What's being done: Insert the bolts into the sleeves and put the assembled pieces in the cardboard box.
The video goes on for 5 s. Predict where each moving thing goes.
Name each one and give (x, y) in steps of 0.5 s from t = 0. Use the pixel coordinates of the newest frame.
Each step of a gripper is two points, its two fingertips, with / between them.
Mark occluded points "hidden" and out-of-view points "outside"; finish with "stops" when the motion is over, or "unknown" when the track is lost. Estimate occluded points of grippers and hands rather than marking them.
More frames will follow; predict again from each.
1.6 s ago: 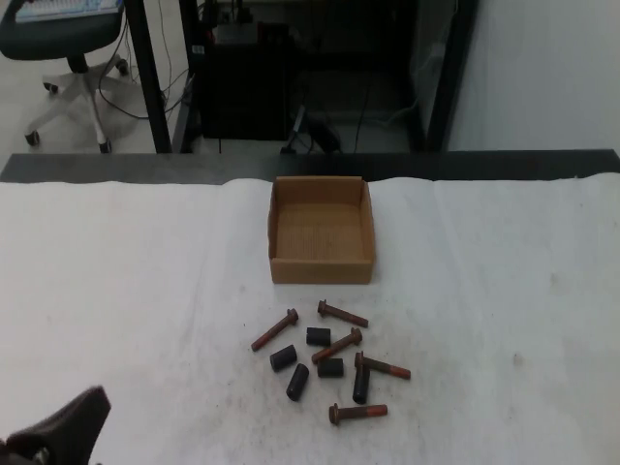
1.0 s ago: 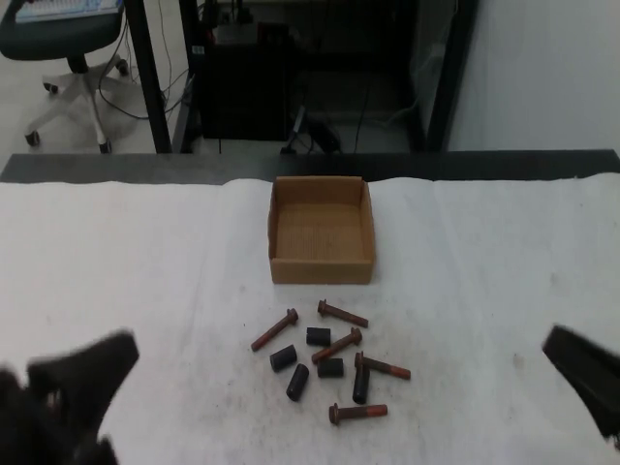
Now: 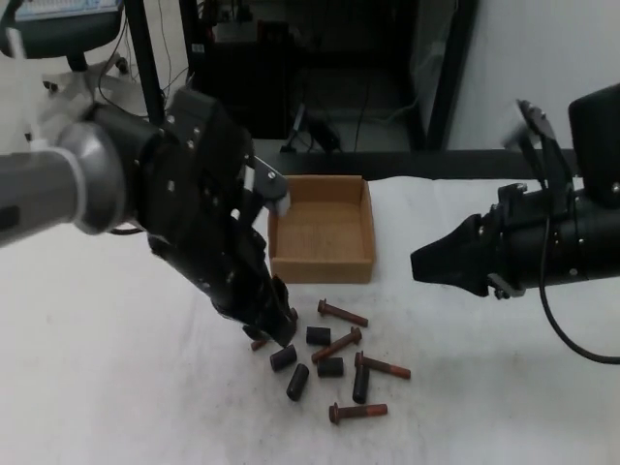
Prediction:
rusty bolt: (275, 329) (275, 329) (275, 329) (275, 329) (275, 329) (274, 329) (272, 326) (193, 157) (108, 217) (110, 243) (110, 247)
left gripper: (288, 323)/(288, 338) (288, 319)/(288, 349) (289, 316)/(289, 360) (289, 314)/(290, 359) (289, 313)/(292, 357) (286, 315)/(292, 353) (281, 322)/(290, 348) (211, 142)/(218, 156) (121, 194)/(123, 215) (125, 219)/(125, 242) (125, 223)/(125, 246)
right gripper: (416, 260)/(416, 270) (423, 267)/(424, 278) (431, 275)/(432, 286) (433, 282)/(434, 293) (434, 289)/(435, 301) (435, 294)/(436, 305) (435, 294)/(436, 305) (367, 266)/(365, 282) (328, 318)/(348, 346) (327, 329)/(348, 367) (324, 330)/(347, 369)

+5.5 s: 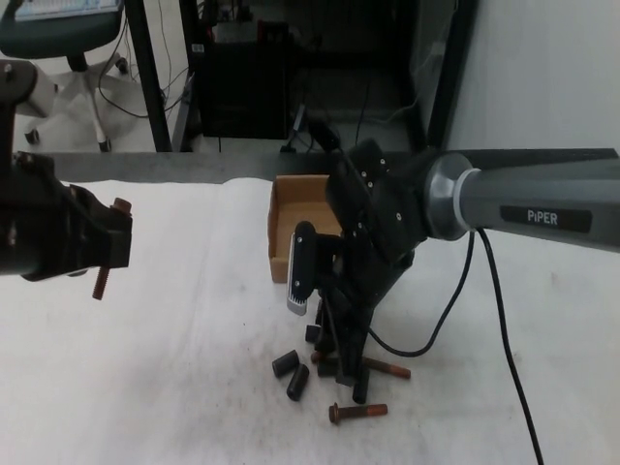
rusty bolt: (110, 249) (110, 250) (110, 251) (110, 255) (112, 256) (115, 256) (116, 260) (115, 268) stops
black sleeve: (317, 335) (311, 339) (306, 343) (305, 345) (305, 347) (305, 347) (305, 347) hidden hidden hidden hidden
black sleeve: (297, 382) (297, 382) (297, 382) (297, 382) (297, 382) (297, 382) (297, 382) (296, 383) (299, 386) (307, 389) (316, 393)
left gripper: (125, 225)/(125, 248) (125, 226)/(125, 249) (125, 227)/(125, 251) (125, 230)/(125, 255) (127, 232)/(125, 257) (130, 232)/(125, 258) (132, 236)/(126, 263) (132, 244)/(125, 270) stops
right gripper: (325, 344)/(346, 381) (318, 347)/(339, 384) (312, 350)/(331, 387) (312, 354)/(329, 393) (313, 340)/(328, 385) (314, 324)/(332, 371) (307, 347)/(327, 388) (296, 365)/(313, 409) (294, 373)/(309, 421) (291, 378)/(306, 425) (287, 382)/(302, 427)

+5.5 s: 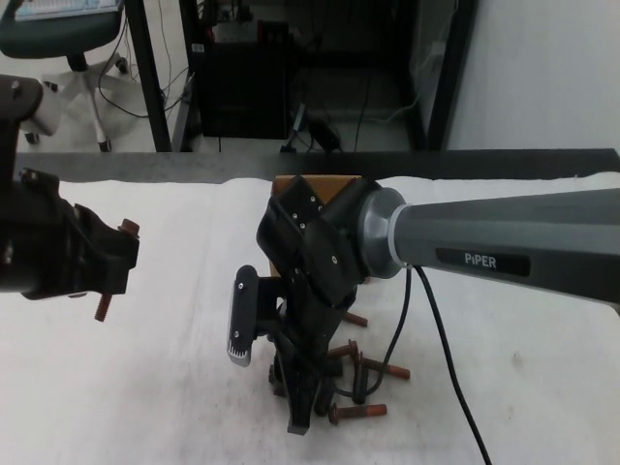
rusty bolt: (115, 270) (115, 270) (115, 267) (146, 131) (191, 77) (259, 145) (262, 118) (259, 115) (258, 124) stops
black sleeve: (282, 377) (282, 377) (274, 364) (301, 246) (312, 200) (298, 263) (292, 251) (286, 235) (280, 224) (269, 221) (267, 219)
left gripper: (132, 247)/(125, 273) (132, 247)/(125, 273) (133, 244)/(125, 270) (147, 98)/(149, 115) (186, 39)/(192, 52) (260, 112)/(264, 127) (263, 85)/(269, 102) (260, 83)/(265, 100) (258, 94)/(263, 111) stops
right gripper: (283, 387)/(297, 429) (282, 385)/(296, 427) (271, 365)/(273, 406) (298, 242)/(300, 271) (309, 194)/(311, 216) (296, 260)/(300, 282) (290, 247)/(291, 268) (285, 231)/(284, 253) (279, 220)/(276, 243) (268, 217)/(263, 242) (265, 215)/(261, 241)

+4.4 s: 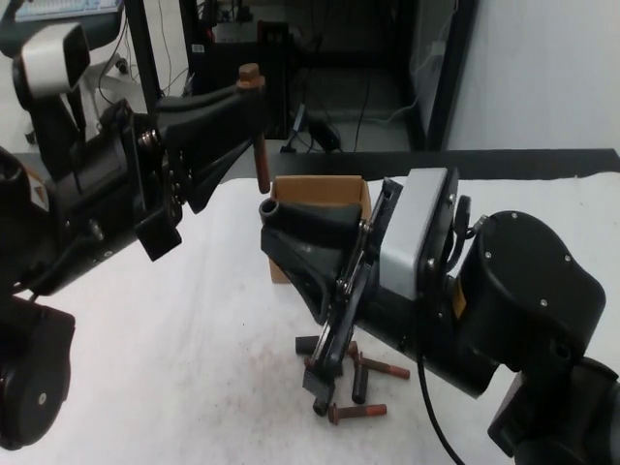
rusty bolt: (258, 128) (257, 127) (257, 129) (258, 137) (258, 159) (256, 155) (254, 149) (254, 149) (255, 152) (259, 162) (261, 174)
black sleeve: (271, 220) (266, 220) (269, 220) (267, 231) (270, 235) (277, 240) (274, 249) (270, 234) (267, 222) (264, 209) (262, 189)
left gripper: (258, 98)/(263, 115) (257, 96)/(263, 115) (257, 99)/(263, 117) (257, 106)/(264, 124) (259, 128)/(264, 145) (257, 124)/(263, 141) (254, 118)/(261, 136) (254, 118)/(261, 136) (255, 121)/(262, 138) (258, 130)/(265, 147) (258, 131)/(266, 152)
right gripper: (271, 216)/(266, 240) (264, 216)/(260, 243) (267, 215)/(263, 242) (265, 226)/(262, 253) (270, 231)/(265, 255) (276, 235)/(273, 259) (272, 244)/(271, 269) (270, 231)/(267, 255) (267, 219)/(263, 243) (263, 205)/(260, 229) (261, 185)/(256, 209)

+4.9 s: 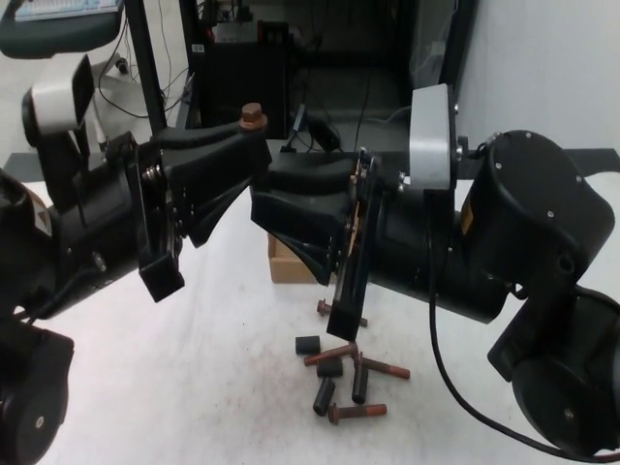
rusty bolt: (260, 166) (266, 209) (299, 230) (307, 227) (314, 224) (320, 224) (322, 230) (324, 236) (325, 238) hidden hidden
black sleeve: (262, 188) (264, 196) (295, 214) (303, 213) (310, 212) (315, 214) (318, 222) (321, 229) (322, 232) hidden hidden
left gripper: (259, 134)/(265, 151) (255, 122)/(270, 157) (194, 76)/(210, 102) (184, 119)/(198, 139) (174, 162)/(185, 176) (170, 189)/(178, 200) (172, 193)/(180, 204) (174, 196)/(182, 208) (176, 200)/(184, 211) (180, 207)/(188, 219) (180, 207)/(188, 219)
right gripper: (261, 184)/(256, 207) (263, 191)/(259, 215) (295, 206)/(292, 224) (297, 204)/(301, 222) (298, 203)/(311, 219) (309, 208)/(321, 225) (333, 224)/(332, 243) (357, 241)/(343, 260) (345, 288)/(332, 313) (329, 305)/(330, 333) (332, 302)/(332, 331)

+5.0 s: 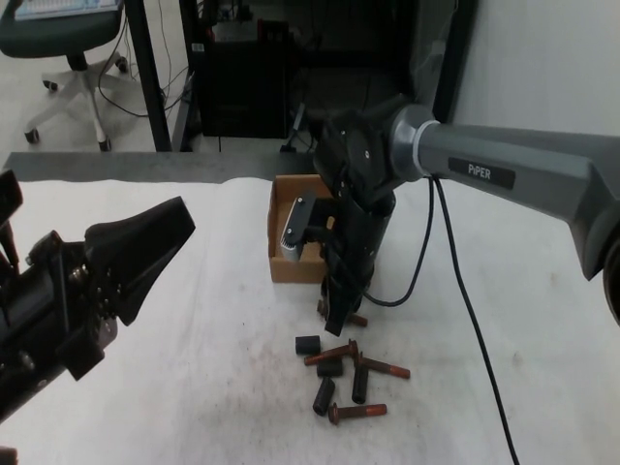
rusty bolt: (342, 314) (340, 314) (349, 306) (452, 140) (532, 149) (515, 318) (512, 304) (511, 298) (510, 301) (510, 312) (510, 323)
left gripper: (180, 207)/(188, 219) (180, 207)/(188, 219) (213, 272)/(218, 284) (275, 237)/(278, 248) (292, 291)/(304, 301) (313, 319)/(336, 330) (303, 324)/(317, 347) (302, 331)/(313, 362) (305, 339)/(317, 370) (305, 338)/(315, 367) (304, 337)/(312, 365)
right gripper: (332, 302)/(332, 331) (328, 309)/(327, 337) (345, 290)/(337, 305) (439, 121)/(436, 138) (515, 125)/(515, 142) (498, 294)/(499, 310) (495, 280)/(497, 296) (494, 274)/(496, 291) (494, 276)/(496, 293) (494, 287)/(495, 304) (493, 298)/(495, 315)

